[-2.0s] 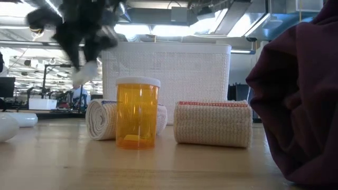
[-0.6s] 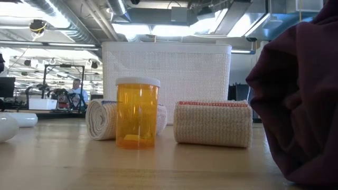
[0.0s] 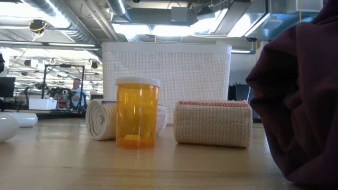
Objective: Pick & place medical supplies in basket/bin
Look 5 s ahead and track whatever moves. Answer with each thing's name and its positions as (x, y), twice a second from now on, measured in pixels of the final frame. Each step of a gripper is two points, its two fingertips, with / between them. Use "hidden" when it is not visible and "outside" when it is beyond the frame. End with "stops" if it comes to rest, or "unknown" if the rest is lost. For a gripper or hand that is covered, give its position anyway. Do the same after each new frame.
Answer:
robot's left gripper: outside outside outside outside outside outside (128, 2)/outside (126, 8)/outside stops
robot's right gripper: outside outside (147, 40)/(149, 43) (139, 79)/(140, 81) (139, 99)/(140, 101) (139, 99)/(142, 102) (141, 49)/(144, 55) (200, 6)/(201, 22) outside/(303, 1) outside outside

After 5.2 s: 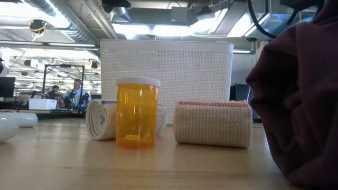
white gauze roll: hidden hidden hidden hidden hidden (238, 31) hidden (150, 26) hidden hidden hidden
robot's right gripper: outside outside outside outside (288, 98)/(282, 100) outside/(210, 4) outside (140, 35)/(141, 40) (133, 65)/(134, 70) (131, 83)/(132, 87) (130, 84)/(132, 88)

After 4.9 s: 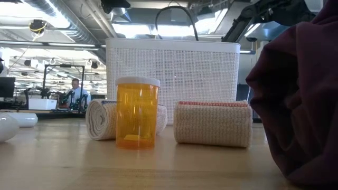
robot's left gripper: (129, 6)/outside (129, 6)/outside (128, 9)/outside (128, 9)/outside (125, 12)/(123, 2) (94, 27)/(92, 17) (66, 60)/(67, 56) (19, 98)/(19, 100) (1, 122)/(1, 126) (18, 44)/(18, 42) outside
robot's right gripper: (130, 84)/(132, 88) (129, 79)/(132, 85) (137, 3)/(138, 12) outside outside/(266, 11) (287, 32)/(282, 48) (270, 38)/(263, 52) (273, 39)/(262, 52) stops

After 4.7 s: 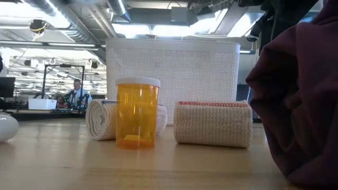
robot's left gripper: (86, 5)/(87, 1) (157, 17)/(157, 16) (186, 57)/(186, 56) (193, 79)/(194, 78) (193, 87)/(193, 86) (194, 98)/(194, 97) (191, 103)/(193, 101) (195, 65)/(199, 61) outside outside outside
robot's right gripper: (272, 39)/(261, 52) (263, 35)/(256, 49) (223, 21)/(222, 35) (222, 20)/(221, 35) (221, 19)/(220, 34) (220, 18)/(219, 33) (220, 18)/(219, 33) (225, 21)/(218, 32) (241, 38)/(229, 43) (222, 17)/(214, 30) (219, 48)/(209, 72)

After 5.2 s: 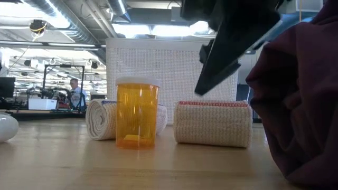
beige bandage roll with red stripe: (213, 124) (199, 73) (185, 22) hidden hidden hidden hidden hidden hidden hidden hidden
robot's left gripper: outside outside outside outside outside outside outside outside (128, 37)/(133, 24) (130, 96)/(136, 88) (125, 113)/(130, 103)
robot's right gripper: (205, 69)/(198, 87) (202, 122)/(200, 118) (201, 15)/(199, 20) (175, 10)/(175, 10) (194, 73)/(193, 73) (189, 73)/(189, 74) (195, 81)/(195, 81) (200, 86)/(199, 87) (200, 78)/(201, 79) (195, 35)/(198, 39) (199, 24)/(204, 30)

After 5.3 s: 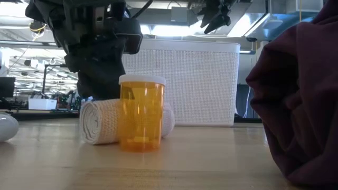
beige bandage roll with blue stripe: (126, 121) (128, 100) (130, 82) hidden hidden (195, 36) hidden hidden hidden hidden hidden
orange pill bottle with white cap: (142, 113) (146, 114) (149, 114) stops
robot's left gripper: (127, 110)/(129, 104) (123, 115)/(123, 115) (136, 50)/(136, 50) outside outside (194, 50)/(194, 50) (199, 81)/(199, 81) (199, 87)/(200, 87) (200, 71)/(202, 72) (188, 21)/(190, 19) outside
robot's right gripper: (200, 25)/(205, 31) (200, 25)/(205, 31) (201, 25)/(206, 31) outside outside outside outside outside outside outside (315, 48)/(278, 54)

